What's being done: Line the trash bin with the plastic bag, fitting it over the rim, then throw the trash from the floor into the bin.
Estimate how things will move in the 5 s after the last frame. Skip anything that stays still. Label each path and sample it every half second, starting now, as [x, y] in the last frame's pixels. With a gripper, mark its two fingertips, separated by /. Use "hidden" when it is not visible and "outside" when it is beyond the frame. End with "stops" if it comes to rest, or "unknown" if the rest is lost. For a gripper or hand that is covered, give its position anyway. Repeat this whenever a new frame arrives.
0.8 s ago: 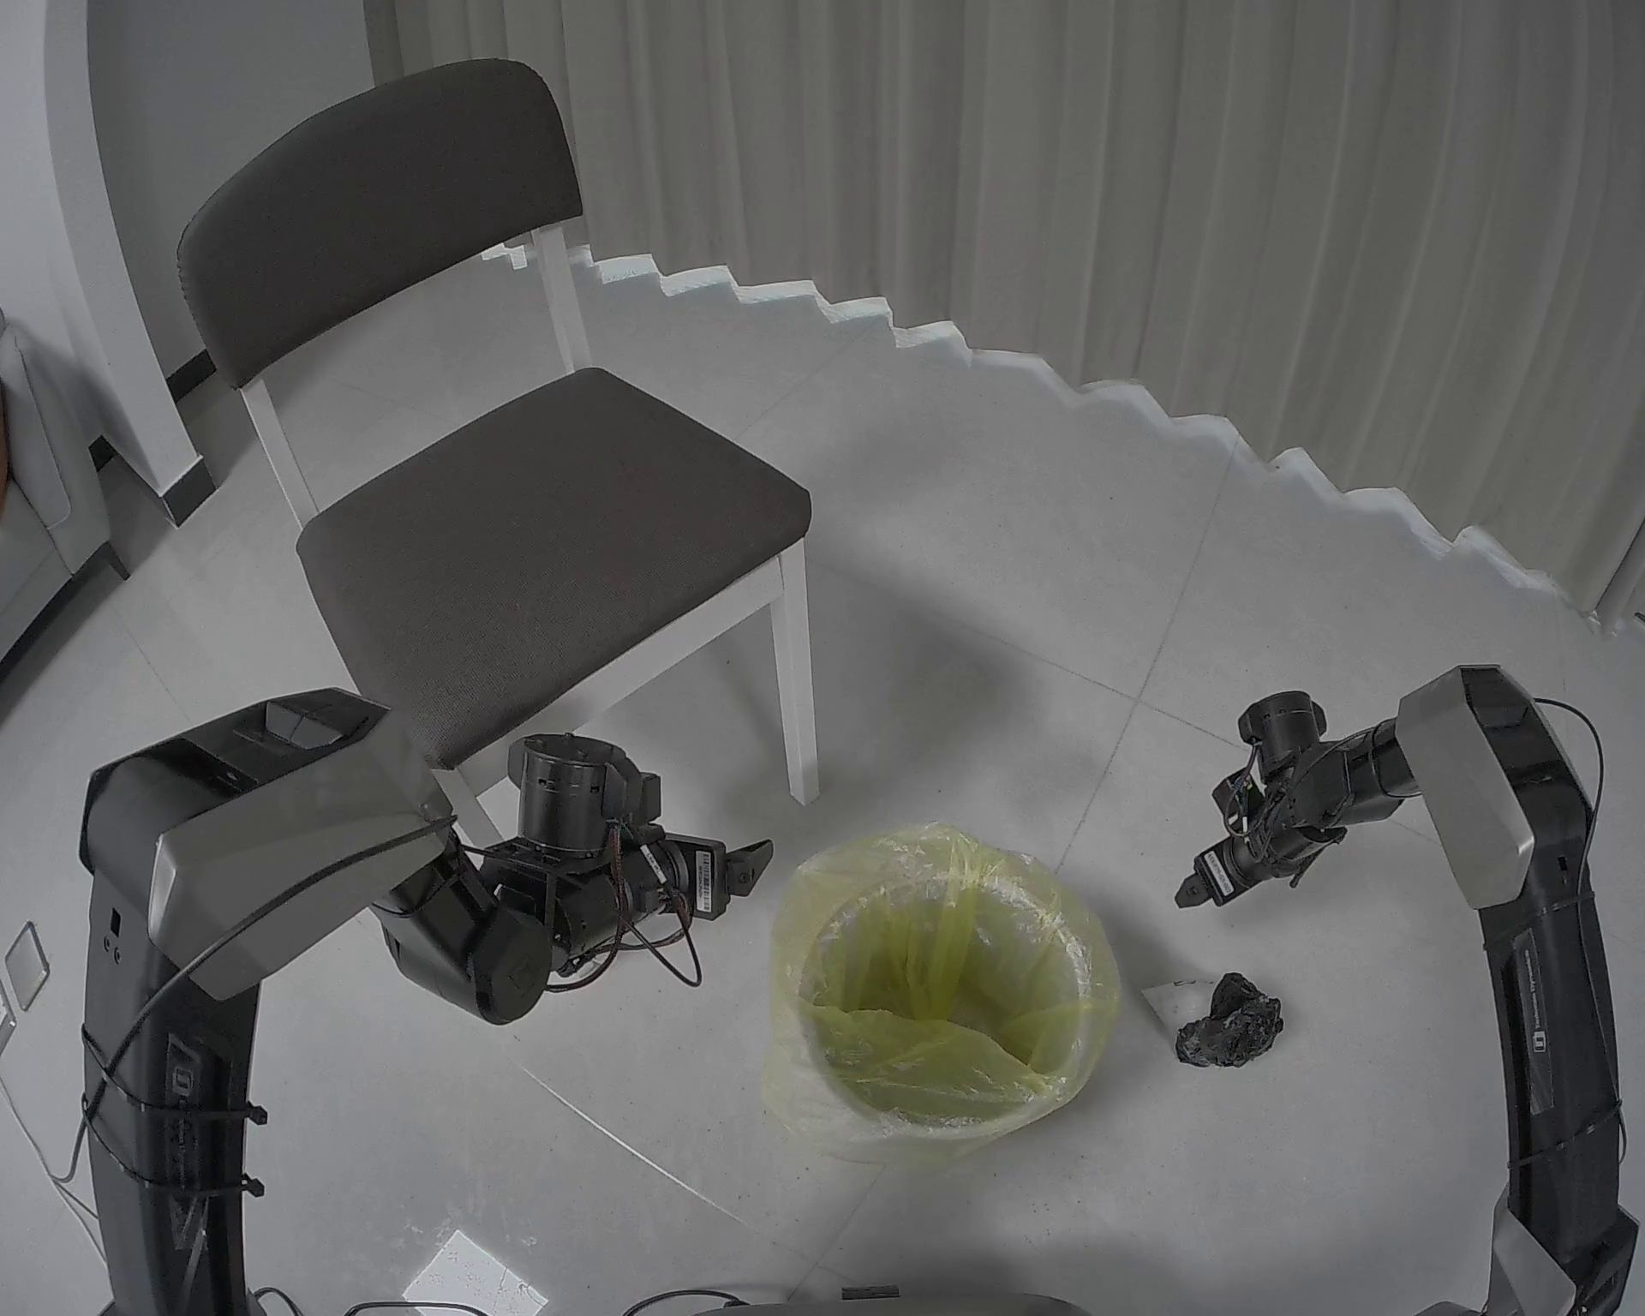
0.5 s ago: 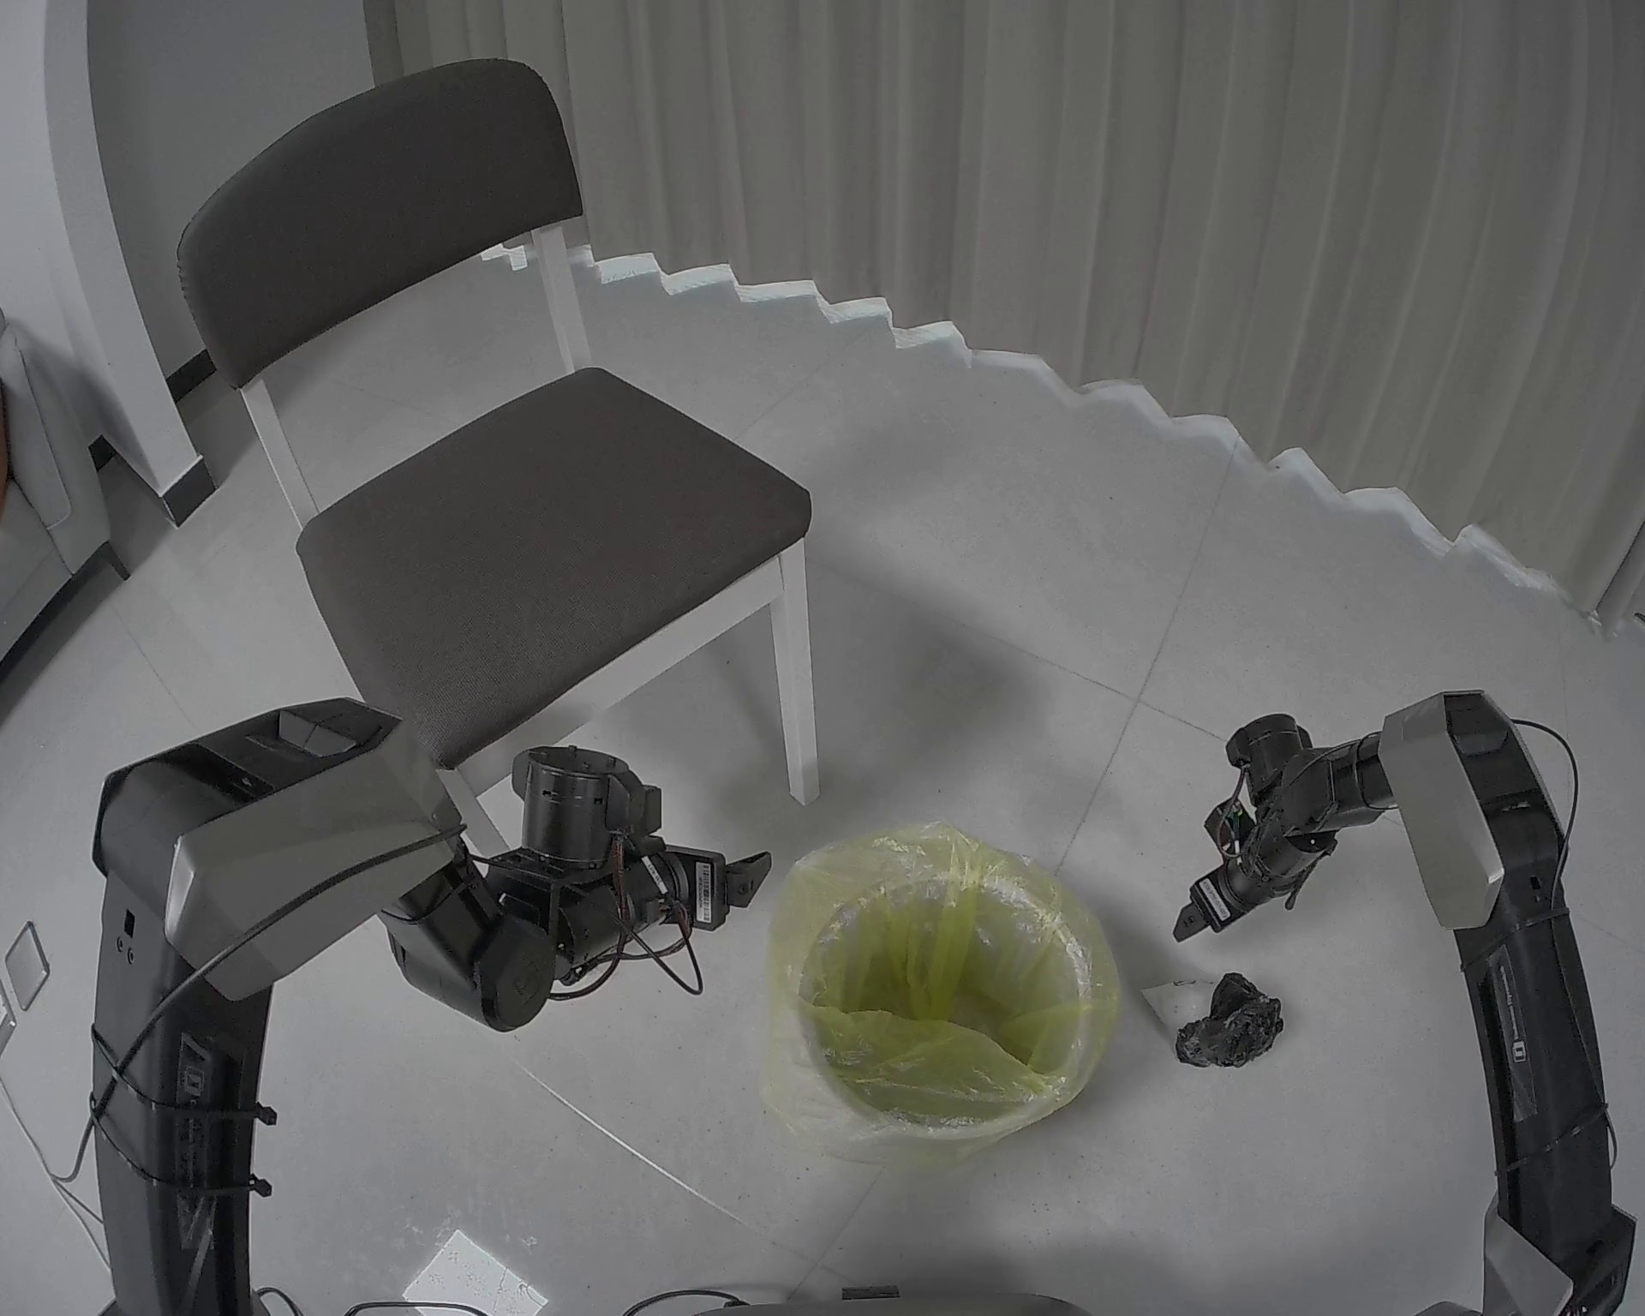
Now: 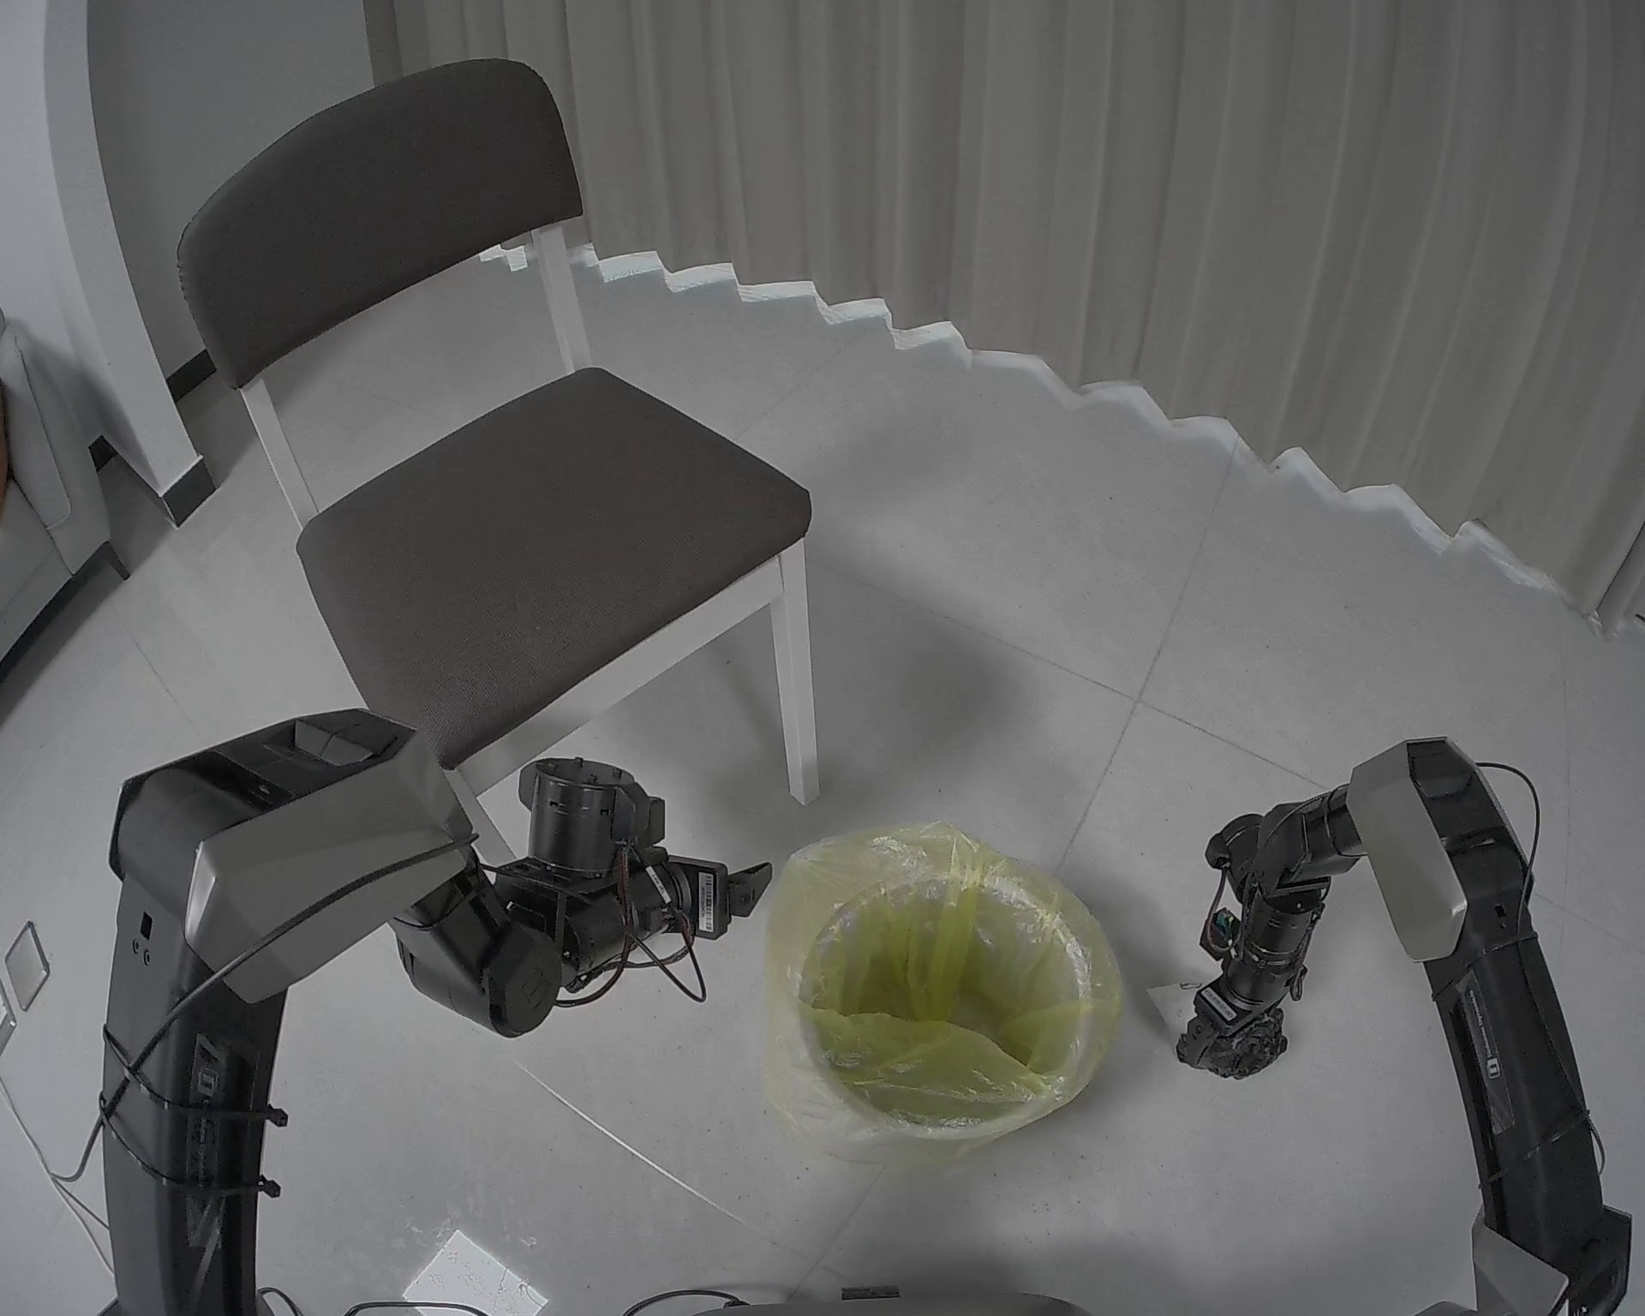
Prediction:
crumpled black and white plastic wrapper: [1221, 1026] [1221, 1028] [1219, 969] [1160, 934] [1063, 914] [965, 893] [939, 951] [934, 1017] [940, 1009] [961, 1028] [969, 1046]
robot's left gripper: [660, 859]/[767, 879] [661, 859]/[767, 879] [658, 858]/[764, 877] [648, 845]/[756, 862] [660, 821]/[770, 835] [710, 854]/[809, 876] [726, 872]/[822, 899] [718, 866]/[815, 892] stops
robot's right gripper: [1197, 1063]/[1266, 1016] [1202, 1062]/[1267, 1018] [1237, 1024]/[1240, 1021] [1248, 780]/[1252, 777] [1071, 761]/[1076, 756] [1012, 882]/[1017, 877] [988, 959]/[993, 954] [1001, 1058]/[1004, 1053] [998, 1005]/[1002, 1000] [995, 1036]/[1021, 1003] [969, 996]/[1051, 907]

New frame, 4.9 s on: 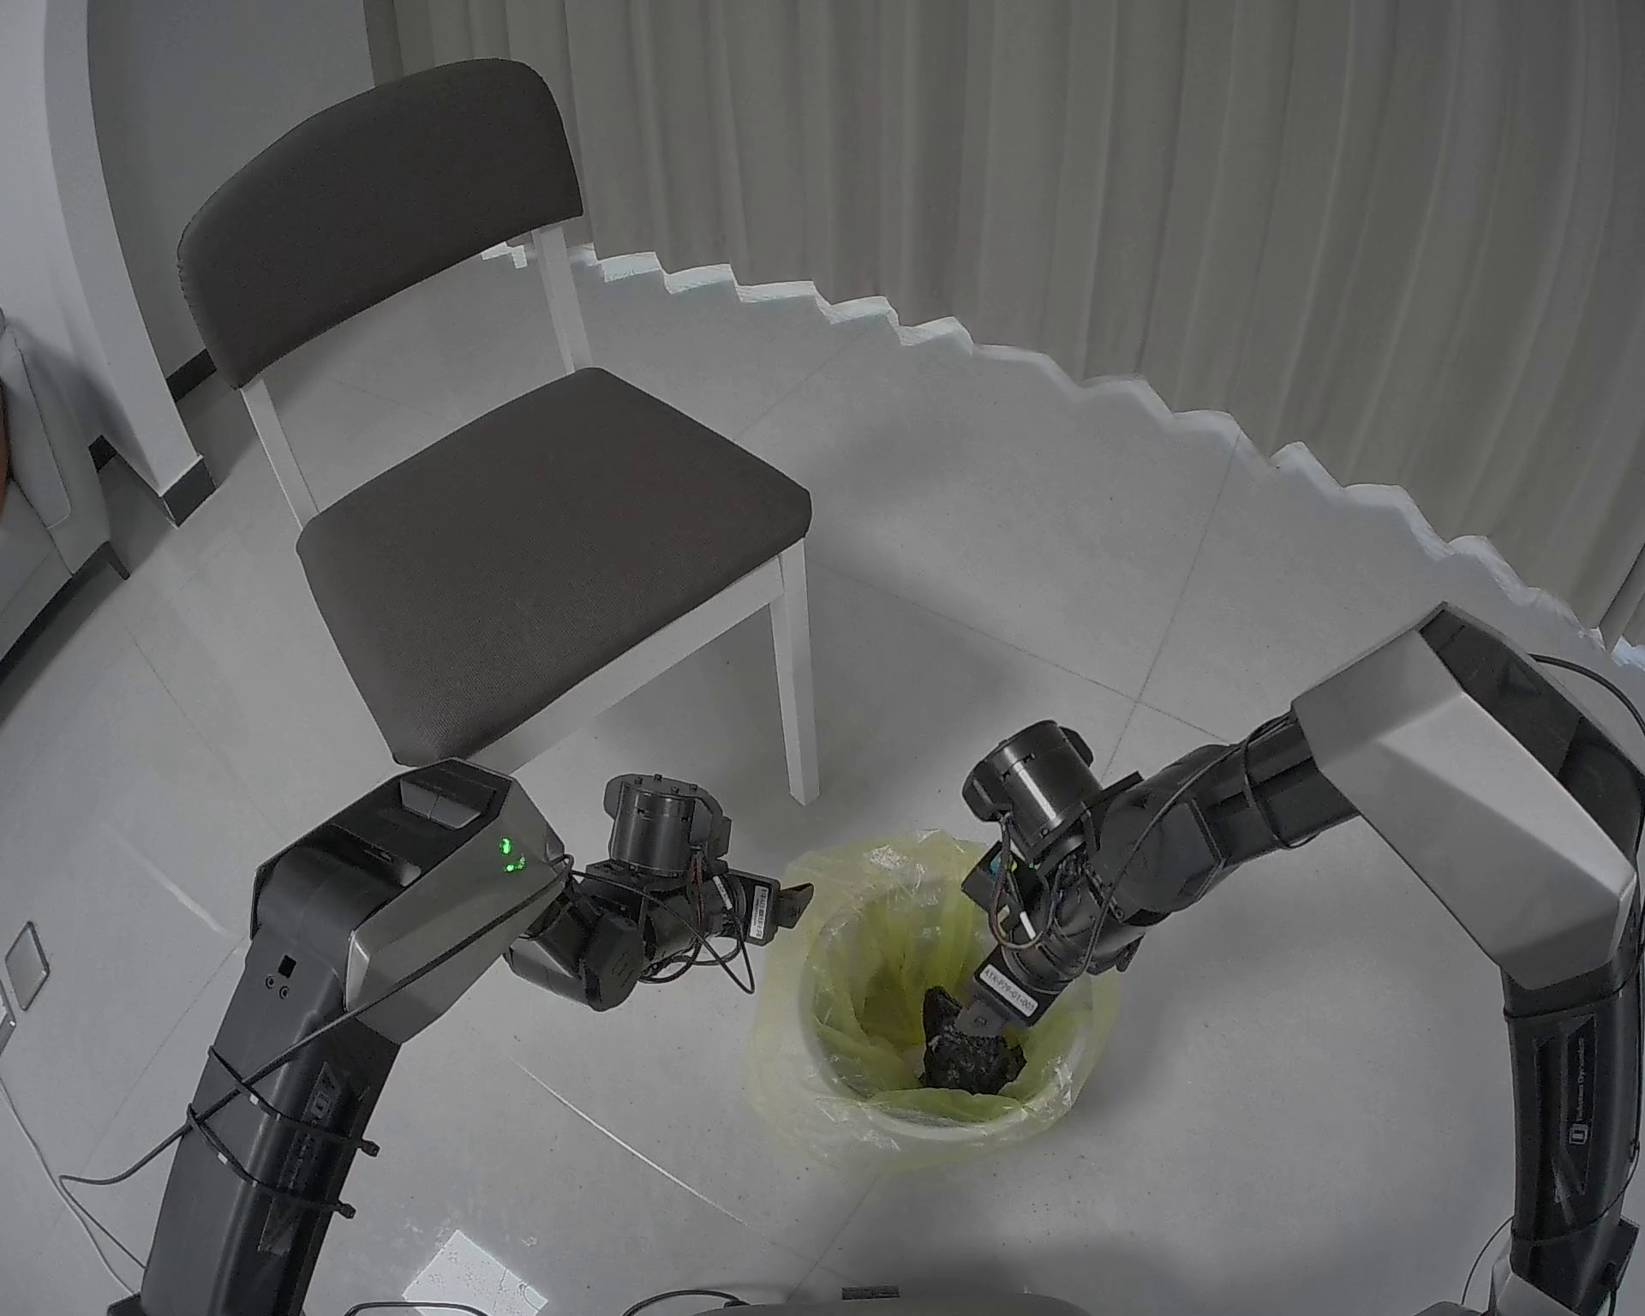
robot's left gripper: [711, 870]/[808, 896] [685, 856]/[785, 880] [602, 823]/[705, 839] [578, 824]/[681, 839] [580, 822]/[682, 835] [578, 806]/[682, 817] [587, 764]/[702, 774] [508, 757]/[638, 778] [329, 766]/[452, 793] [168, 895]/[268, 948] [103, 1040]/[197, 1124]
robot's right gripper: [971, 1024]/[1050, 933] [973, 877]/[1061, 805] [992, 856]/[1078, 795] [1003, 880]/[1086, 821] [1007, 894]/[1088, 837] [1019, 896]/[1099, 840] [1093, 841]/[1181, 783] [1236, 803]/[1341, 747] [1452, 769]/[1556, 730] [1601, 877]/outside [1623, 1056]/outside

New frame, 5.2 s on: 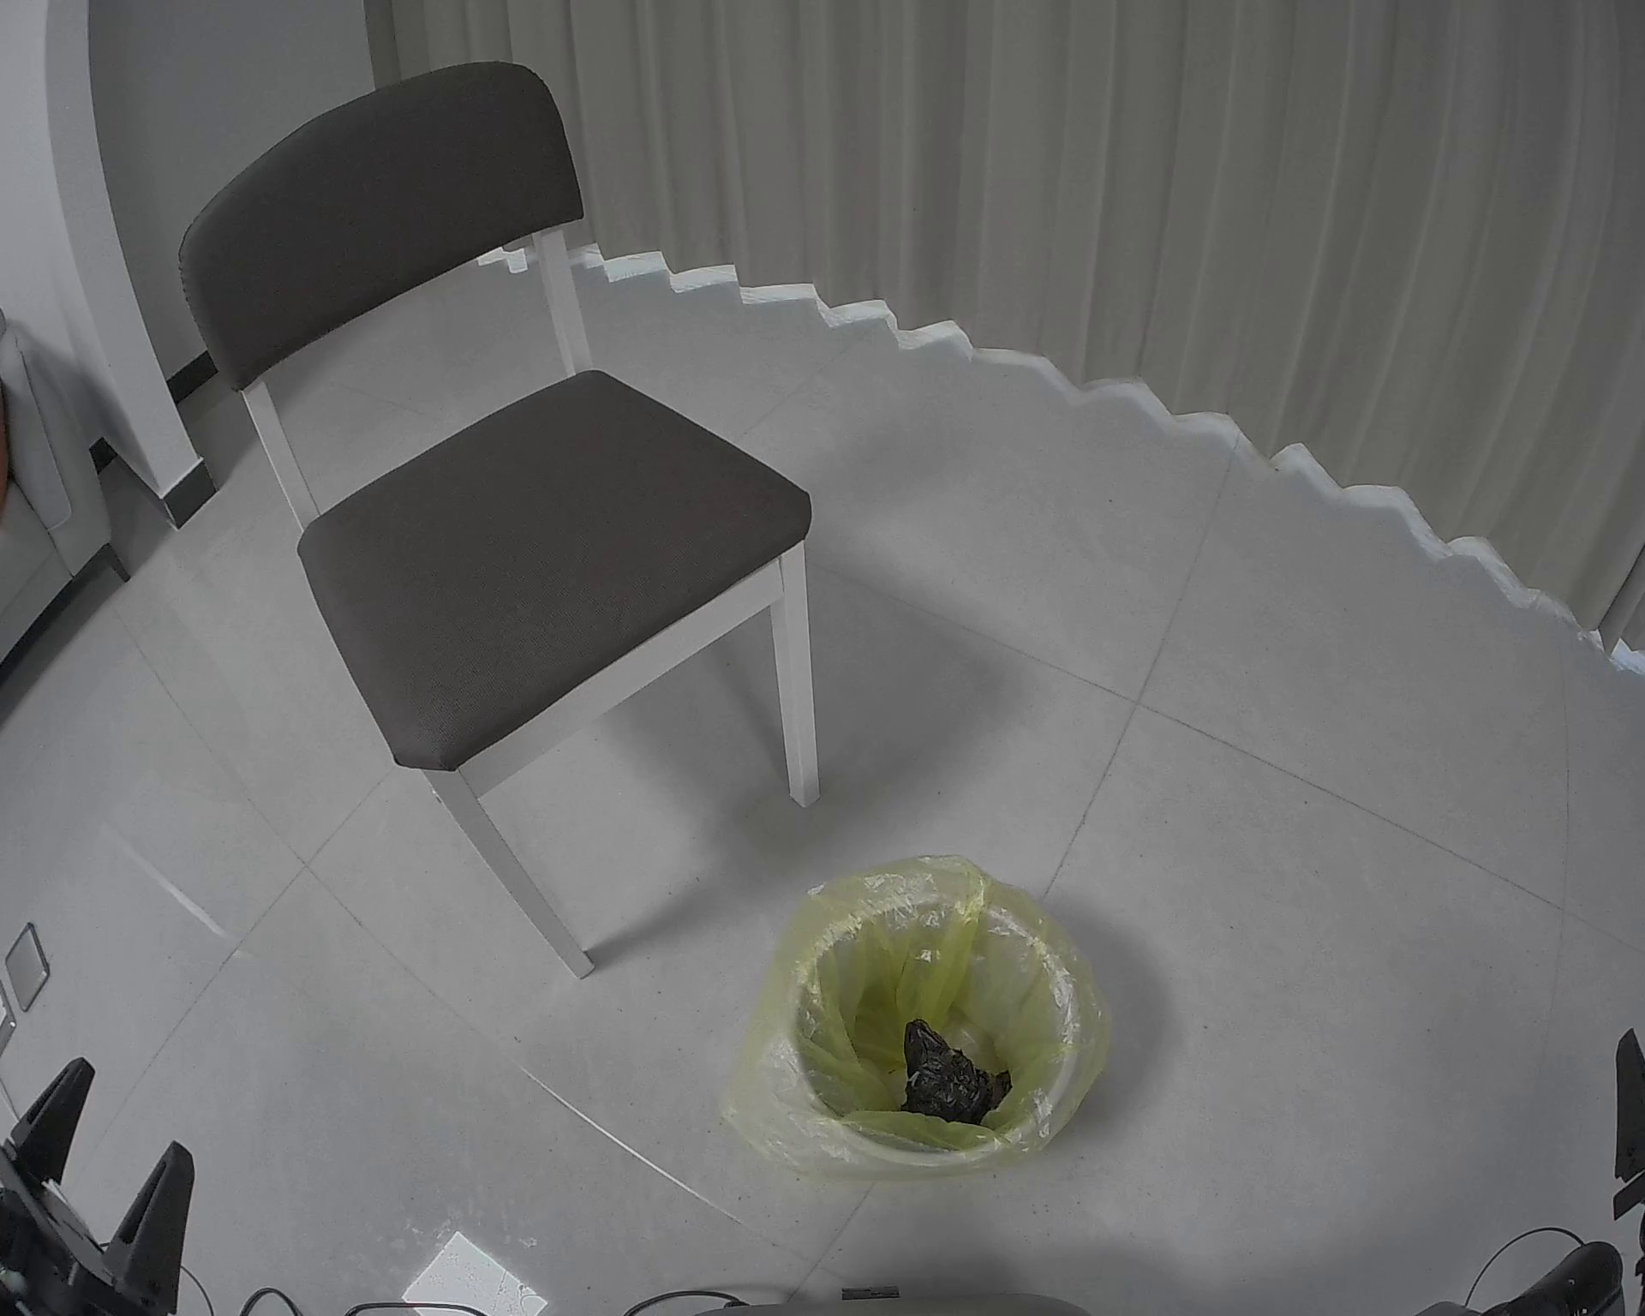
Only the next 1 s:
robot's left gripper: [99, 1072]/[196, 1158] [78, 1103]/[191, 1155] [77, 1107]/[188, 1153]
robot's right gripper: [1630, 1033]/outside [1587, 1066]/outside [1553, 1101]/[1640, 1046]

